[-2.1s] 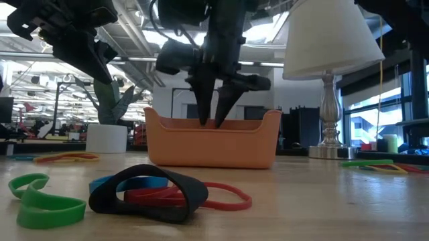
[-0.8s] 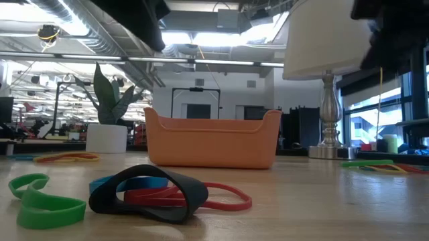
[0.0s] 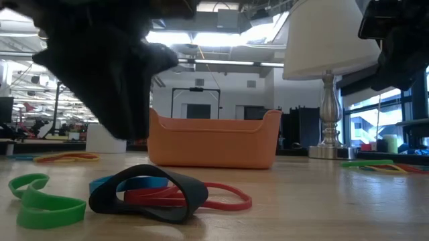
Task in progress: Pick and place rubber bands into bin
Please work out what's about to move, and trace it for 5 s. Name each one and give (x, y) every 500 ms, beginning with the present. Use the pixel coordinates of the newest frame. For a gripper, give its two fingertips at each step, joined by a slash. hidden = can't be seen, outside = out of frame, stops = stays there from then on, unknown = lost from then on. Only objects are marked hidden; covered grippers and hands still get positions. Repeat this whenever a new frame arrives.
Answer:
wide blue rubber band: (128, 185) (129, 186) (138, 128) (189, 63) (221, 95) hidden hidden hidden hidden hidden hidden
robot's left gripper: (144, 146)/(131, 149) (122, 198)/(112, 203) (142, 114)/(142, 114) (204, 39)/(204, 39) (212, 113)/(212, 113) (205, 151)/(205, 152) (206, 141)/(208, 142) (215, 69)/(215, 67) (160, 82)/(160, 82) (95, 61)/(95, 60) (84, 61)/(84, 61)
robot's right gripper: (375, 88)/(374, 89) (374, 88)/(374, 89) (374, 88)/(373, 89) (367, 84)/(367, 85) (367, 84)/(367, 85) (367, 84)/(366, 85) (367, 84)/(367, 85) (367, 83)/(366, 85) (347, 64)/(347, 64) (427, 66)/(427, 66) outside

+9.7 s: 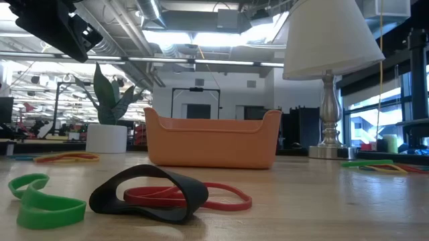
green rubber band: hidden hidden hidden hidden hidden hidden hidden (284, 46) (220, 99) hidden hidden
robot's right gripper: outside outside outside outside outside outside outside (244, 34)/(244, 34) (241, 118)/(241, 118) (240, 137)/(242, 137) (238, 137)/(243, 137)

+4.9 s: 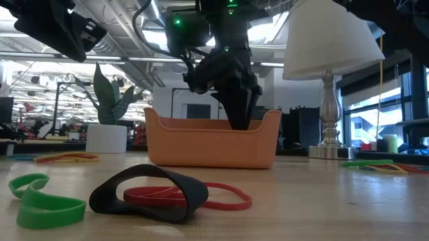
thin red rubber band: (66, 158) (66, 158) (66, 158) (66, 158) (66, 158) (66, 158) (66, 158) (66, 157) (67, 157) (79, 145) (99, 137)
thin blue rubber band: (31, 158) (31, 158) (31, 158) (31, 158) (31, 158) (31, 158) (31, 158) (31, 154) (32, 150) (63, 109) (82, 82)
robot's left gripper: (83, 61)/(82, 61) (83, 61)/(82, 61) (83, 61)/(82, 61) (83, 61)/(83, 61) (96, 63)/(95, 63) (69, 103)/(69, 103) (51, 132)/(45, 135) (32, 160)/(25, 165) (19, 149)/(18, 149) (73, 75)/(73, 75) (93, 37)/(93, 37)
robot's right gripper: (239, 137)/(242, 137) (238, 137)/(245, 136) (244, 137)/(252, 132) (223, 66)/(231, 70) (279, 29)/(280, 42) (336, 71)/(334, 79) (334, 70)/(332, 77) stops

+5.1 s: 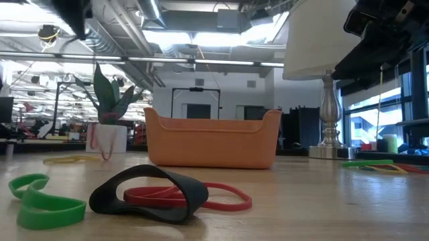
thin red rubber band: (104, 136) (79, 144) (66, 150) (71, 151) (79, 153) (87, 154) (91, 156) (90, 156) (89, 157) (88, 156) (86, 155)
thin blue rubber band: (84, 78) (74, 86) (68, 93) (66, 101) (60, 110) (53, 119) (47, 129) (41, 141) (35, 153) (31, 158) (30, 158)
robot's left gripper: (80, 41)/(80, 41) (73, 51)/(73, 51) (68, 54)/(68, 54) (69, 56)/(69, 56) (102, 53)/(102, 53) (91, 58)/(91, 58) (46, 110)/(46, 110) (52, 108)/(57, 110) (104, 119)/(105, 118) (96, 146)/(95, 146) (91, 159)/(88, 160)
robot's right gripper: (335, 70)/(332, 77) (335, 71)/(332, 77) (335, 72)/(332, 78) (335, 72)/(332, 78) (335, 83)/(332, 89) (335, 89)/(332, 94) (335, 89)/(332, 94) (334, 88)/(332, 93) (332, 88)/(330, 93) stops

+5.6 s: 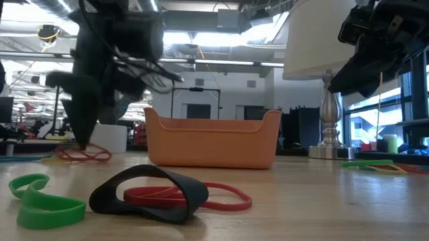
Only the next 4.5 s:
thin red rubber band: (83, 153) (76, 113) (75, 77) (93, 54) (116, 57) (144, 73) (175, 95) (195, 113) (195, 123) hidden
thin blue rubber band: (28, 158) (34, 146) (52, 125) (85, 118) (95, 146) (99, 157) stops
robot's left gripper: (83, 146)/(83, 146) (88, 87)/(88, 87) (80, 39)/(80, 38) (65, 43)/(65, 43) (85, 37)/(85, 37) (170, 24)/(170, 24) (191, 78)/(191, 78) (199, 115)/(199, 115) (196, 110)/(197, 109) (198, 112)/(198, 110)
robot's right gripper: (330, 85)/(328, 90) (329, 83)/(327, 89) (329, 82)/(327, 88) (329, 82)/(327, 88) (326, 81)/(324, 87) (326, 81)/(324, 87) (325, 80)/(324, 86) (325, 80)/(323, 86) (325, 79)/(323, 85) (318, 70)/(317, 77)

